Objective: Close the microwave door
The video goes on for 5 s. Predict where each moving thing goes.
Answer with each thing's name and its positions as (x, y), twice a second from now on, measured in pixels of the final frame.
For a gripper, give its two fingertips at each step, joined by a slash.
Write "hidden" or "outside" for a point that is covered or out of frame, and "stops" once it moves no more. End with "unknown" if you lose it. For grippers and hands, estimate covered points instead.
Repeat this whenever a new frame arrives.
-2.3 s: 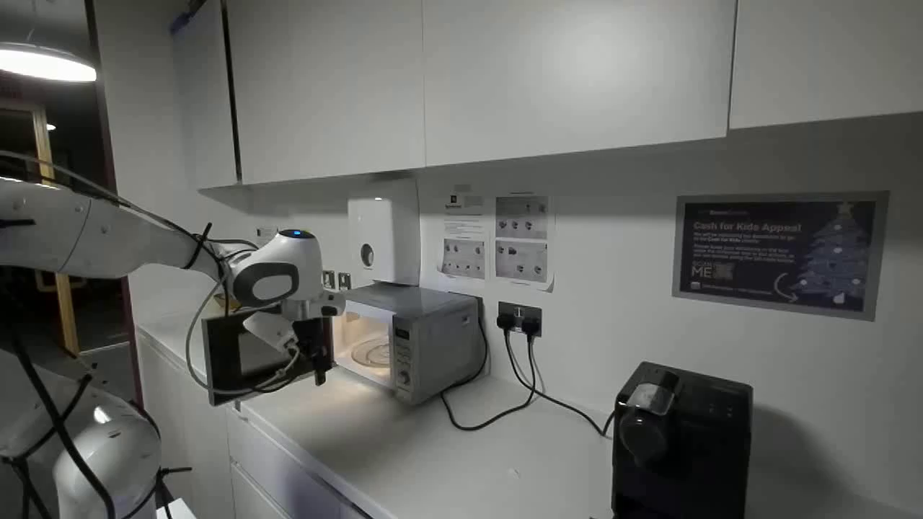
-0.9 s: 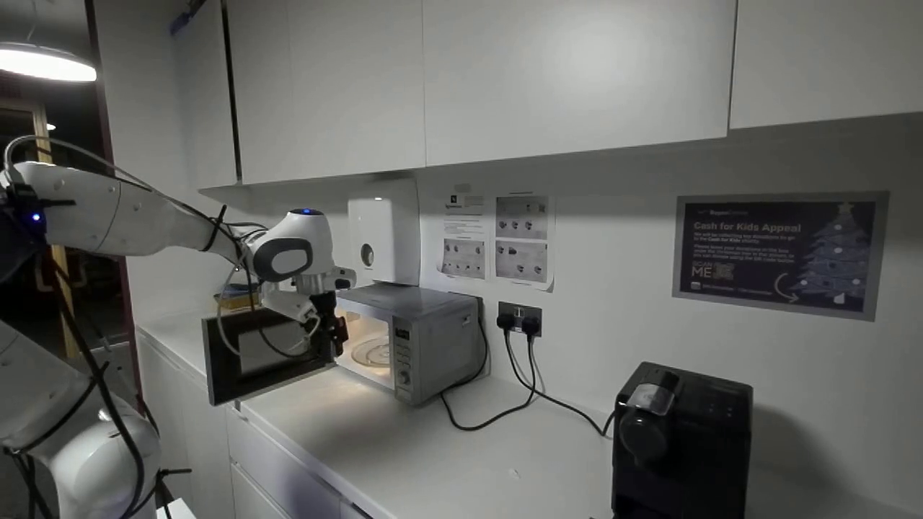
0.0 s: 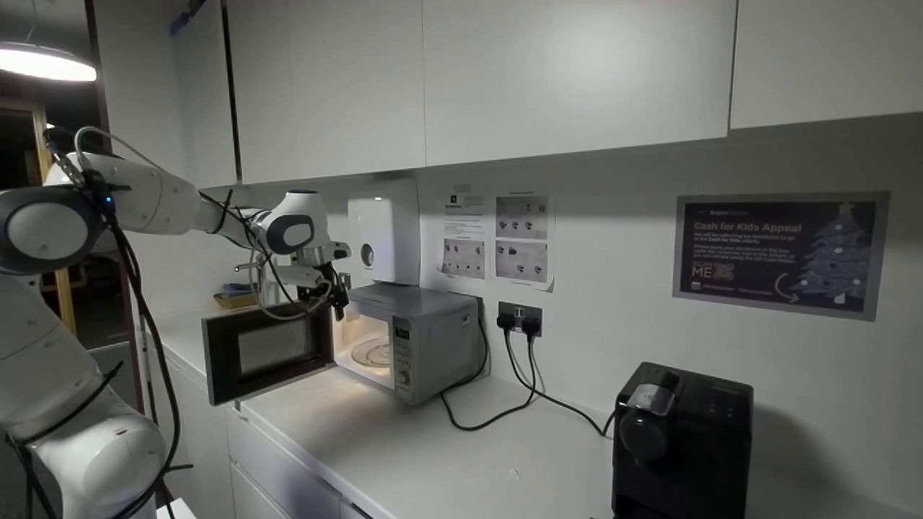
gripper: (340, 320)/(314, 316) (327, 313)/(300, 309) (313, 302)/(286, 299) (306, 297)/(279, 295) (295, 297)/(268, 294) (286, 295)/(262, 294) (274, 294)/(255, 289) (262, 297)/(248, 289) (261, 309)/(249, 301) (264, 315)/(253, 306) (265, 317)/(253, 307)

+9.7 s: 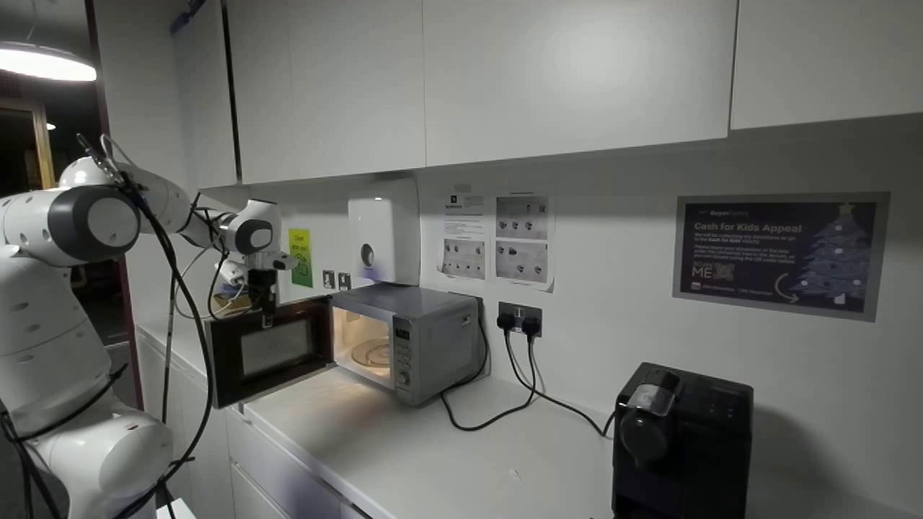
microwave door: (273, 349) (273, 349) (274, 350) (276, 351) (277, 352) (279, 352) (280, 353) (283, 354) (286, 355) stops
gripper: (267, 327)/(256, 316) (268, 327)/(257, 316) (270, 328)/(258, 316) (267, 334)/(253, 323) (270, 335)/(255, 326) (275, 335)/(257, 327) (280, 334)/(259, 326) (284, 335)/(261, 328) (288, 336)/(264, 330) stops

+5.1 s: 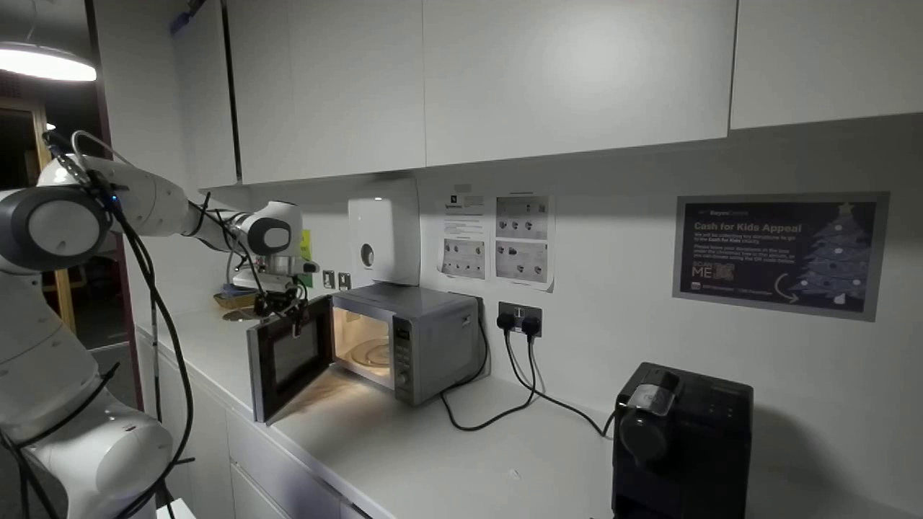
microwave door: (291, 356) (294, 356) (298, 358) (303, 358) (307, 358) (312, 359) (314, 359) (315, 359) (317, 359) stops
gripper: (296, 337)/(267, 333) (301, 337)/(271, 333) (306, 337)/(275, 333) (313, 339)/(282, 334) (320, 338)/(288, 334) (327, 339)/(294, 338) (331, 340)/(297, 339) (333, 340)/(299, 339) (339, 338)/(305, 339) (342, 338)/(307, 340) (348, 338)/(313, 341)

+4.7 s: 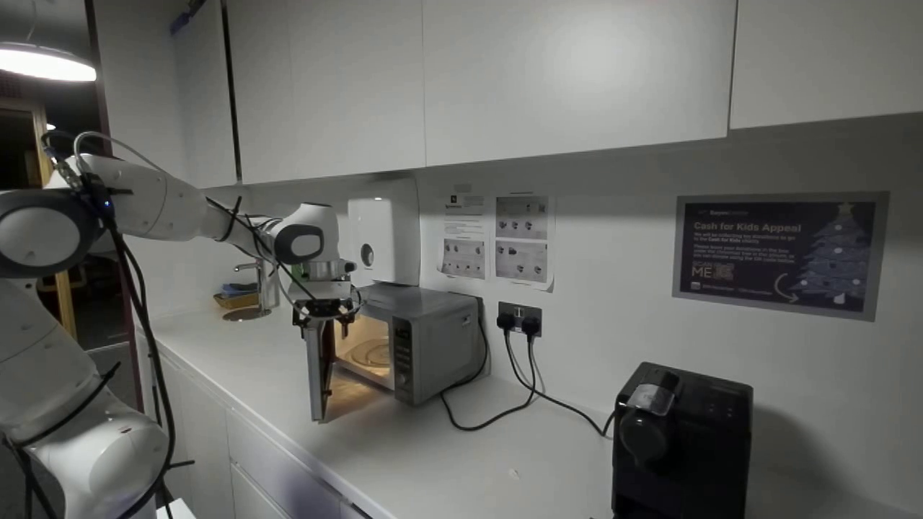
microwave door: (320, 359) (326, 359) (330, 359) (333, 358) (334, 358) (336, 357) (339, 356) (342, 355) stops
gripper: (343, 338)/(309, 341) (351, 337)/(317, 341) (358, 337)/(324, 342) (363, 339)/(329, 345) (365, 337)/(331, 343) (367, 333)/(334, 339) (373, 333)/(340, 339) (380, 332)/(348, 338) (385, 328)/(353, 335) stops

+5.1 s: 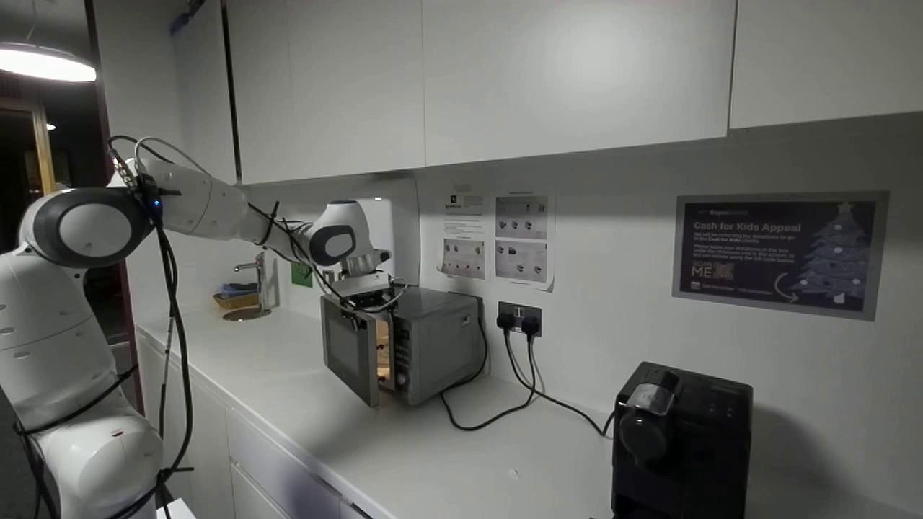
gripper: (391, 323)/(360, 330) (392, 321)/(362, 328) (393, 319)/(364, 326) (392, 318)/(365, 324) (395, 315)/(369, 322) (397, 315)/(371, 322) (399, 314)/(374, 321) (402, 312)/(378, 319) (402, 312)/(378, 319) (399, 313)/(375, 318) (388, 309)/(365, 312)

